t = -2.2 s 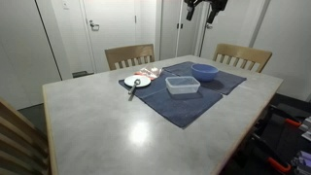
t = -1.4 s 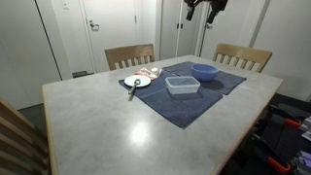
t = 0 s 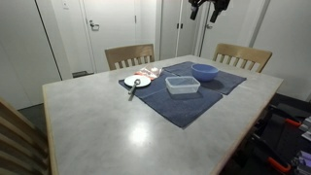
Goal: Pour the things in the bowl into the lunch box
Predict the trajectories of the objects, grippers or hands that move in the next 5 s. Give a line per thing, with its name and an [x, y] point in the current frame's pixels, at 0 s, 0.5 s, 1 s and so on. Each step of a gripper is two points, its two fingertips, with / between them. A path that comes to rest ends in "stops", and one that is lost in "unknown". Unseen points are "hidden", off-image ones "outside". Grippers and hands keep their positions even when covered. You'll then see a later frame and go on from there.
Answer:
gripper: [211, 21]/[193, 18] [217, 17]/[201, 16] [219, 21]/[206, 21] [218, 22]/[205, 22] [220, 22]/[208, 23] [227, 31]/[215, 32] [227, 43]/[216, 43] [227, 44]/[216, 44] [229, 48]/[218, 49] [226, 58]/[216, 58] [224, 63]/[214, 65]

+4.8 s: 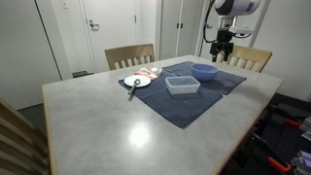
blue bowl: [205, 72] [205, 72] [205, 72] [205, 72] [205, 72] [205, 72] [204, 72] [204, 72] [204, 71] [203, 67] [202, 64]
gripper: [225, 61]/[215, 62] [223, 66]/[213, 67] [219, 68]/[209, 68] [219, 71]/[209, 70] [218, 70]/[208, 69] [216, 71]/[210, 70] [213, 72]/[212, 72] [213, 72]/[212, 72] [213, 70]/[213, 70] [212, 66]/[212, 66] [211, 62]/[210, 62]

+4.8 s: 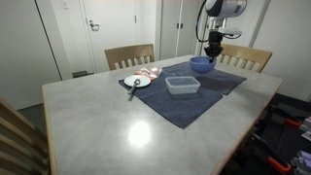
blue bowl: [203, 65] [201, 63] [198, 64] [198, 61] [201, 58] [202, 59] [201, 63] [201, 63] [202, 58] [201, 58] [200, 56]
gripper: [212, 63]/[211, 63] [211, 61]/[210, 62] [208, 62]/[207, 62] [208, 57]/[207, 57] [212, 52]/[212, 52] [213, 51]/[212, 51] [210, 55]/[209, 55] [208, 54]/[208, 55] [207, 48]/[206, 49] [204, 47]/[204, 48] [201, 45]/[201, 45]

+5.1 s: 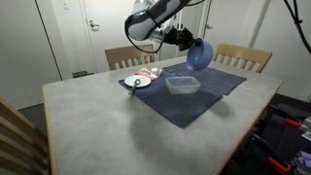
blue bowl: [200, 55] [197, 52] [195, 52] [193, 51] [191, 50] [190, 50] [189, 51] [188, 52] stops
brown snack pieces: [195, 67] [193, 65] [192, 64] [191, 63] [189, 63] [188, 63] [187, 64] [187, 65] [187, 67] [184, 87] [181, 89]
gripper: [199, 43]/[199, 44] [194, 41]/[194, 41] [192, 40]/[192, 41] [189, 39]/[189, 40] [186, 38]/[186, 39] [185, 38]/[185, 38] [185, 38]/[185, 38] [181, 40]/[182, 41] [180, 43]/[180, 44] [180, 44]/[180, 44] [177, 42]/[177, 43]

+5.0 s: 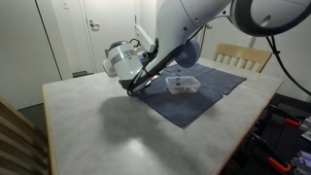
blue bowl: [187, 53] [185, 51] [184, 50] [184, 49] [182, 49] [179, 50] [177, 53] [183, 56] [193, 56] [195, 61] [195, 65]
gripper: [177, 42]/[177, 43] [173, 40]/[174, 41] [173, 39]/[174, 40] [177, 36]/[178, 36] [175, 38]/[176, 39] [172, 41]/[172, 41] [172, 42]/[172, 43] [180, 47]/[180, 47] [193, 47]/[194, 48] [195, 53]/[195, 53] [194, 59]/[194, 59]

